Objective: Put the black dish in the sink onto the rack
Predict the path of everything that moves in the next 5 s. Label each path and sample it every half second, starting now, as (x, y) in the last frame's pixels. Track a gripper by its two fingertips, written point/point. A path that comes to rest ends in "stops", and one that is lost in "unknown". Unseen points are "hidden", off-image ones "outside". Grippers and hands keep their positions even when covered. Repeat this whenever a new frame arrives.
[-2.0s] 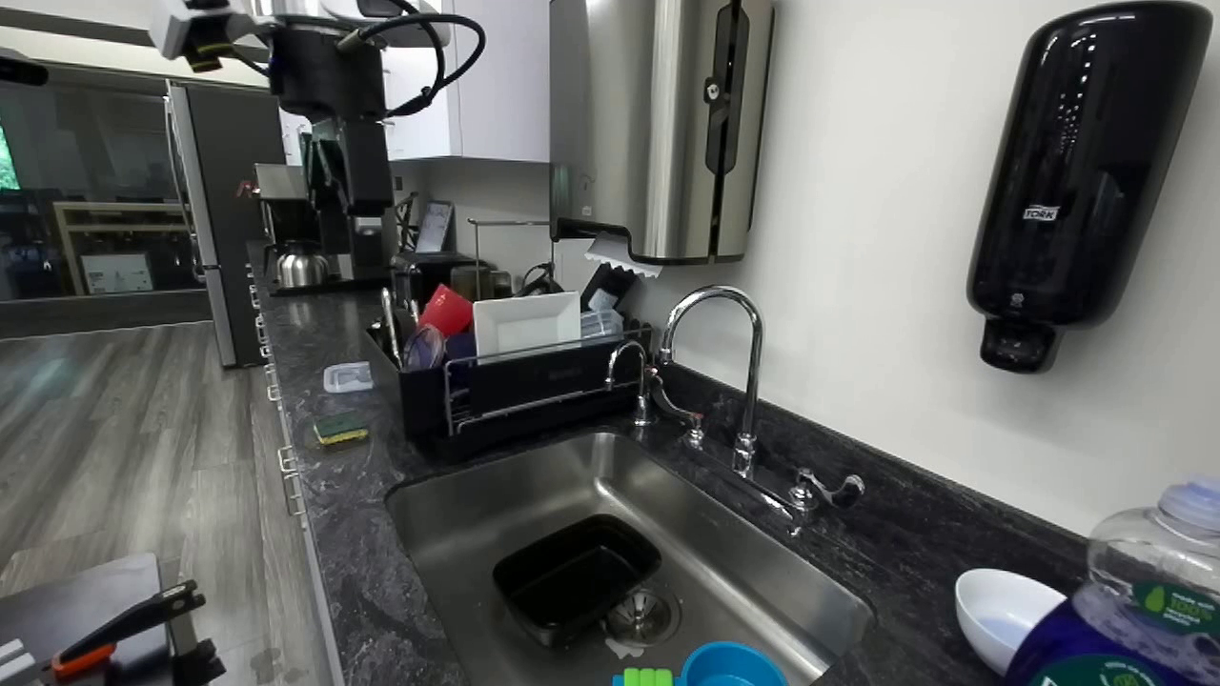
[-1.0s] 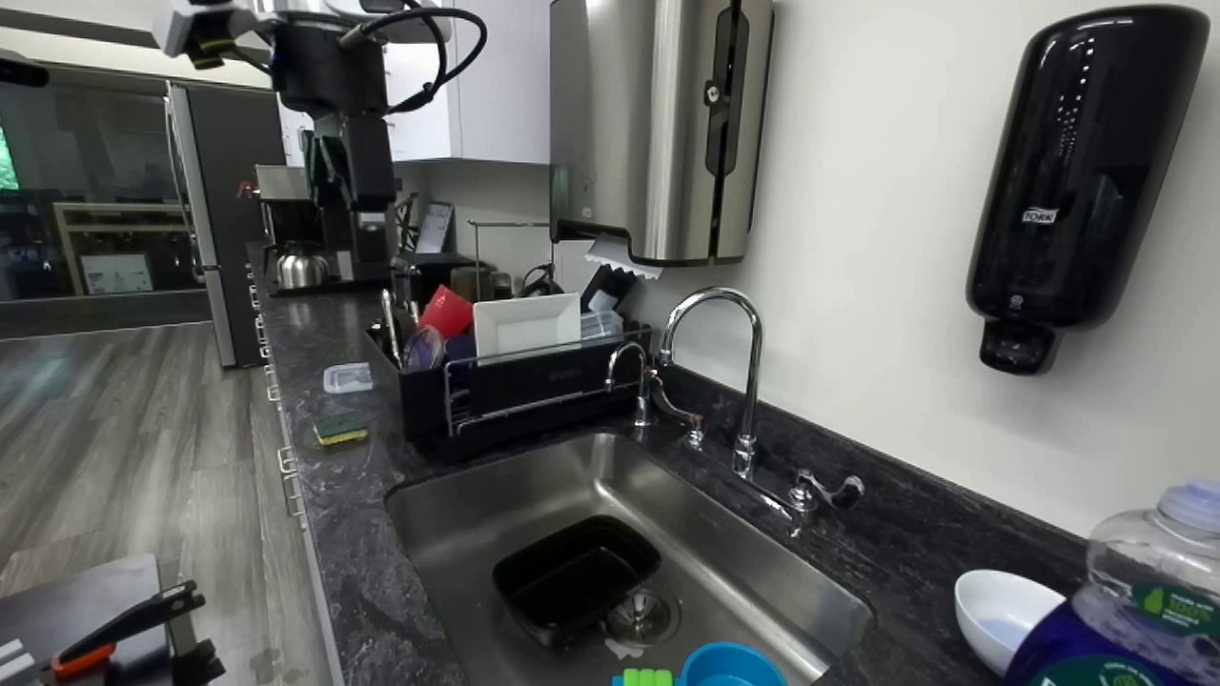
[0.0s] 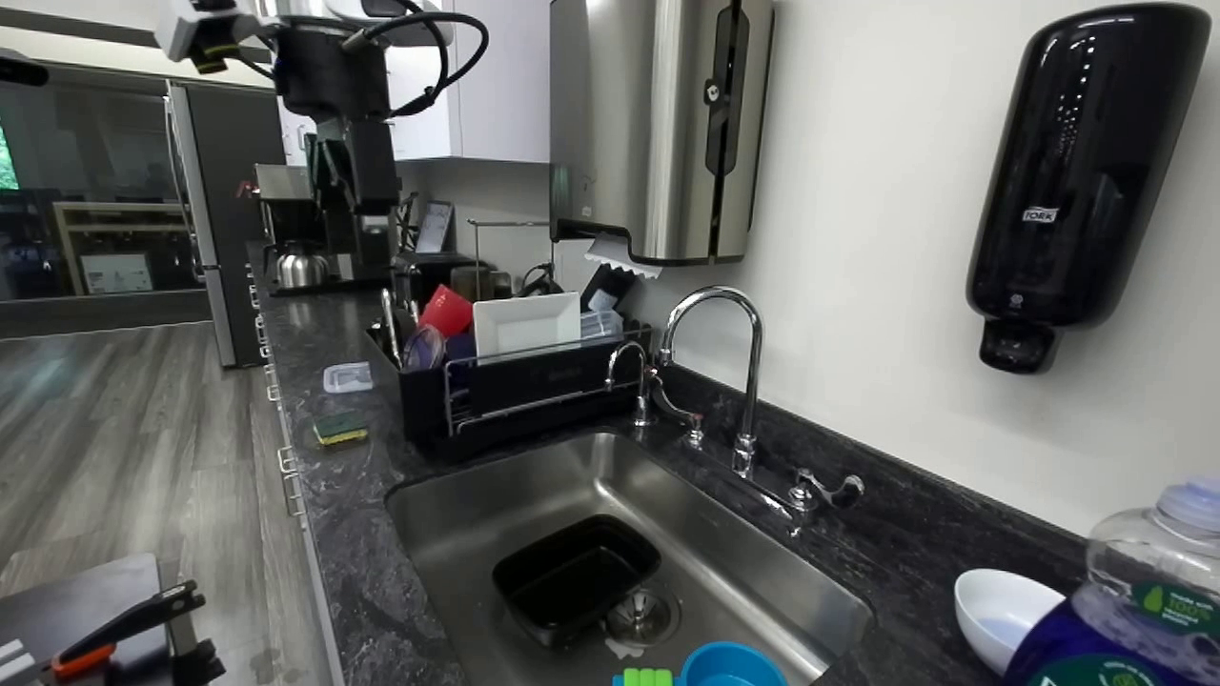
gripper: (383, 261)/(350, 253) (446, 307)/(408, 296) (469, 337)/(430, 322) (493, 387)/(455, 366) (512, 429)/(476, 404) (542, 455)/(508, 428) (561, 455)/(526, 429) (558, 465)/(525, 437) (565, 517)/(528, 486) (580, 539)/(540, 506) (587, 563)/(547, 528)

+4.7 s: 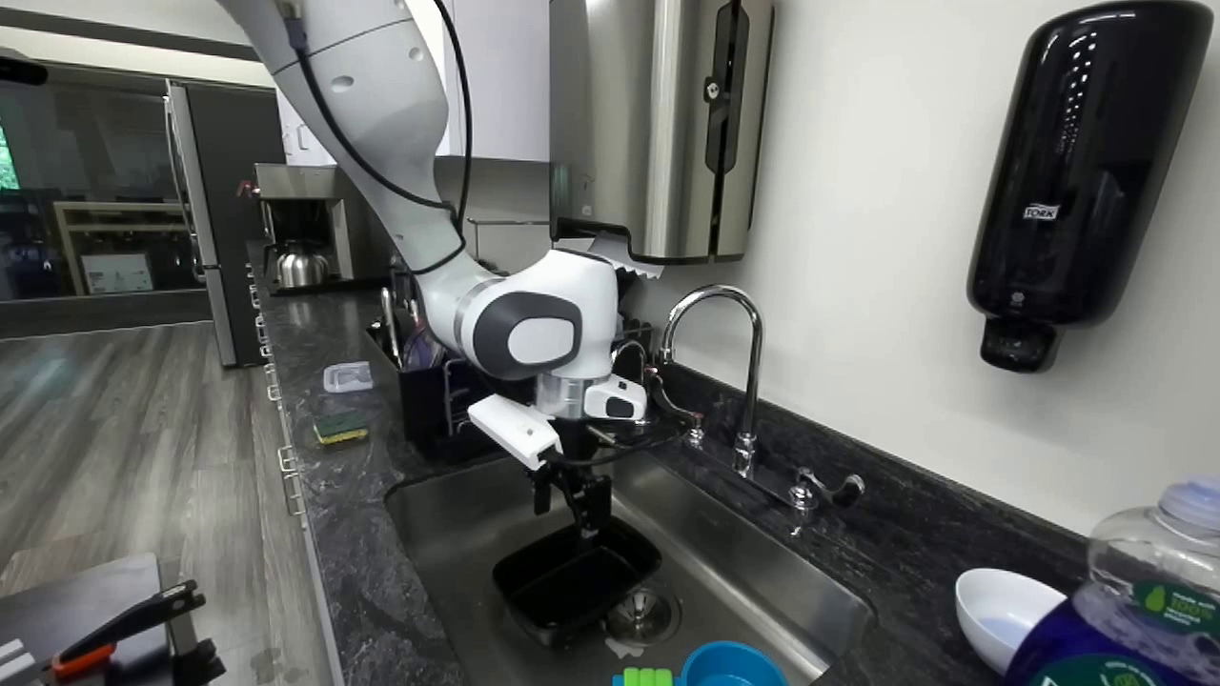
black rectangular dish: (576, 575) (576, 575) (576, 575) (576, 575) (576, 575) (576, 575) (576, 575) (576, 575) (577, 566) (574, 552) (567, 535)
gripper: (584, 548)/(544, 514) (597, 581)/(556, 545) (630, 580)/(585, 546) (647, 599)/(601, 564) (644, 615)/(599, 578) (654, 608)/(608, 571) (658, 607)/(613, 570) (641, 605)/(616, 584) (634, 586)/(629, 583) (626, 559)/(622, 557) (608, 545)/(604, 542)

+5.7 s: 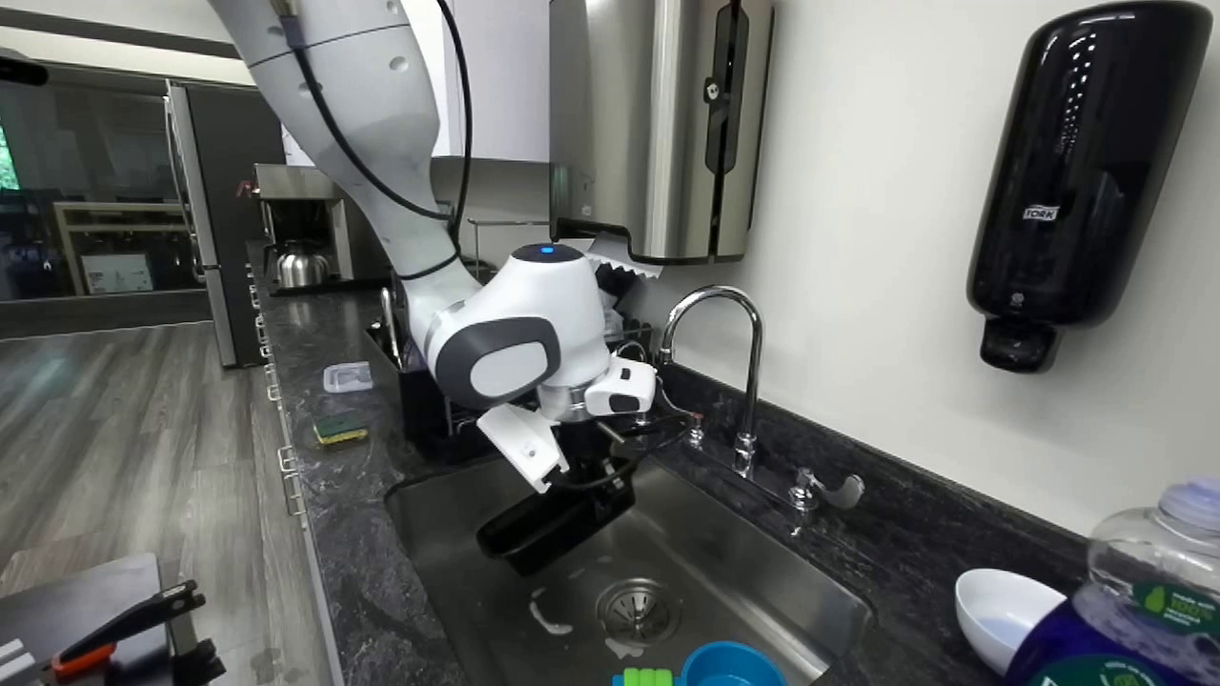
black rectangular dish: (557, 513) (549, 485) (545, 477) (536, 476) (518, 480) (507, 466) (487, 458) (471, 449) (466, 427) (458, 399) (449, 368)
gripper: (605, 514)/(602, 511) (593, 481)/(590, 479) (591, 455)/(588, 453) (598, 475)/(594, 472) (578, 483)/(574, 480) (574, 463)/(570, 460) (554, 446)/(549, 443) (540, 445)/(536, 443) (546, 427)/(542, 424) (538, 406)/(534, 403) (527, 372)/(523, 369)

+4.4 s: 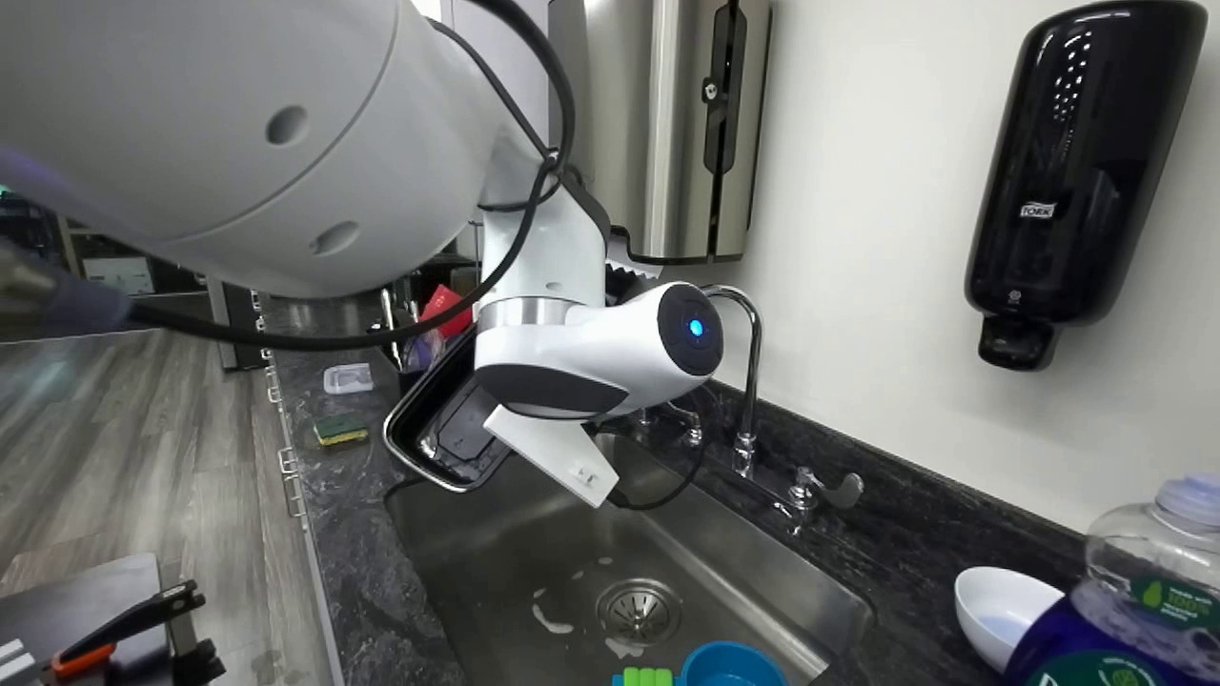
black rectangular dish: (459, 406) (451, 374) (440, 349) (434, 333) (423, 301) (407, 281) (393, 263) (391, 250) (391, 243) (394, 235) (410, 229)
gripper: (540, 411)/(537, 409) (530, 379)/(526, 376) (519, 355)/(515, 353) (516, 337)/(512, 334) (501, 301)/(497, 299) (480, 274)/(476, 272) (465, 259)/(461, 257) (458, 243)/(454, 241) (454, 233)/(449, 232) (450, 226)/(446, 225) (465, 216)/(460, 215)

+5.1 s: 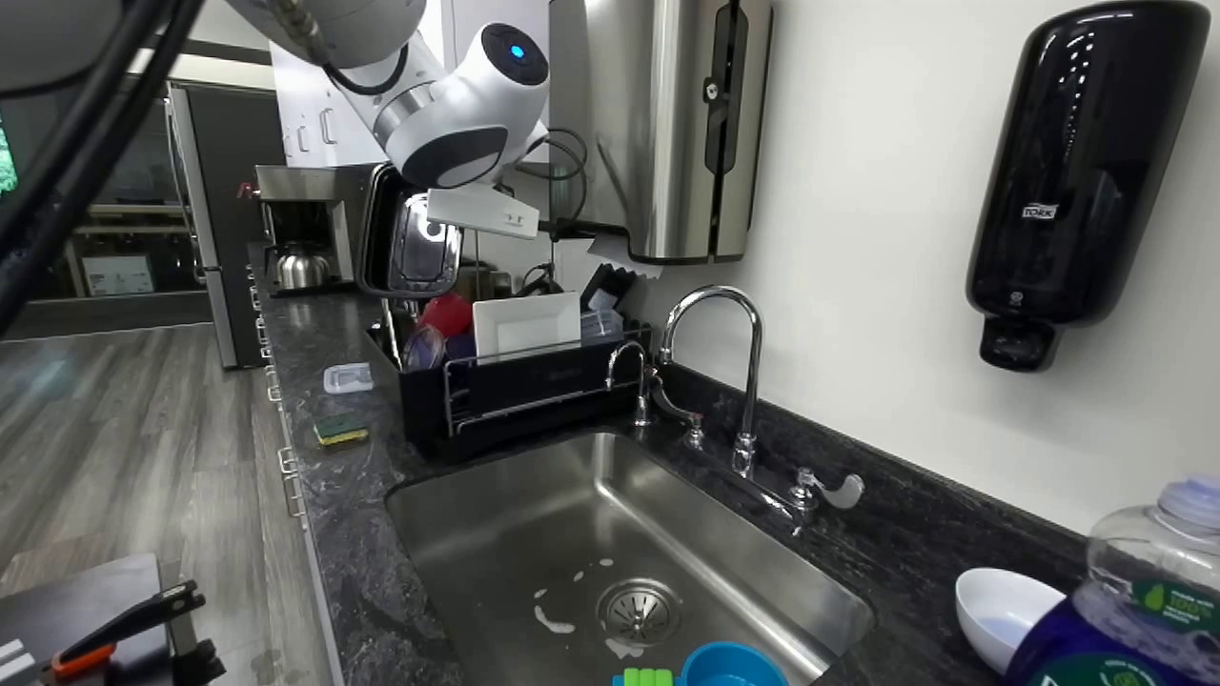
black rectangular dish: (412, 229) (426, 227) (442, 223) (454, 218) (454, 209) (475, 197) (489, 201) (491, 218) (489, 231) (491, 239) (496, 244)
gripper: (466, 216)/(462, 215) (477, 212)/(473, 212) (495, 211)/(491, 211) (503, 205)/(499, 204) (496, 193)/(492, 192) (521, 168)/(517, 168) (530, 177)/(527, 177) (525, 206)/(521, 205) (522, 222)/(519, 221) (526, 237)/(523, 236) (527, 259)/(501, 254)

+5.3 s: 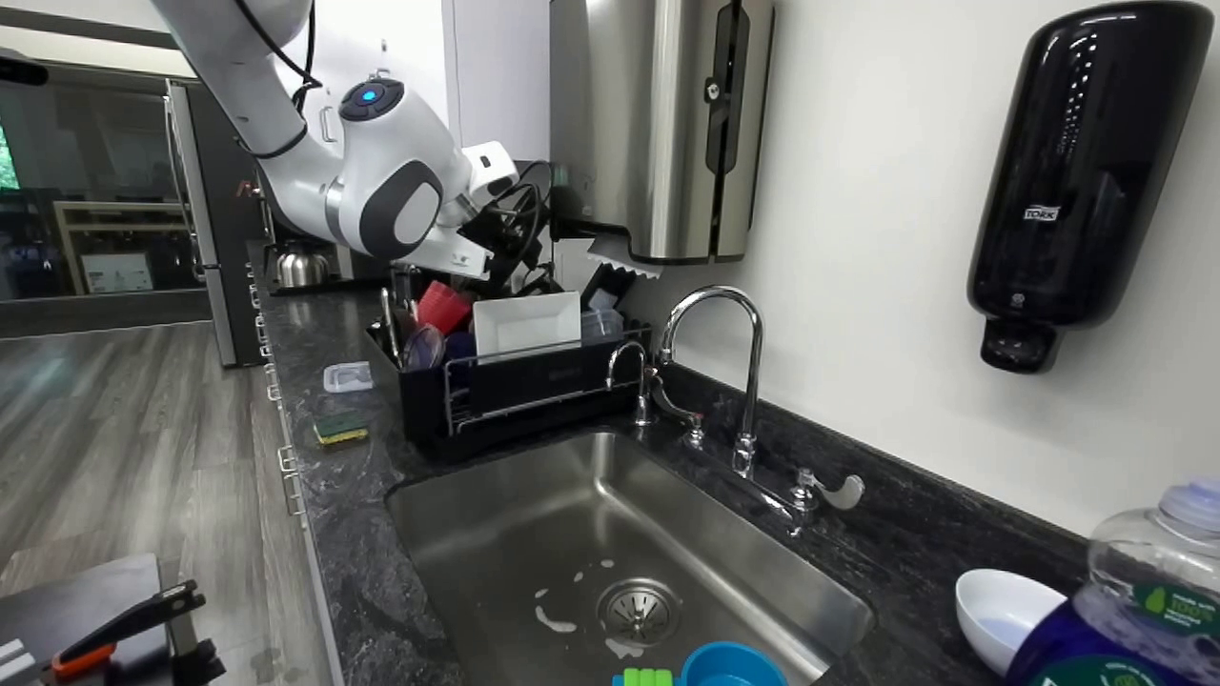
gripper: (533, 262)/(492, 256) (520, 272)/(473, 266) (508, 270)/(461, 268) (522, 277)/(475, 275) (536, 282)/(489, 279) (551, 285)/(504, 281) (585, 305)/(539, 297) (612, 350)/(567, 334) (608, 393)/(564, 370) (579, 428)/(537, 401) (553, 442)/(512, 412)

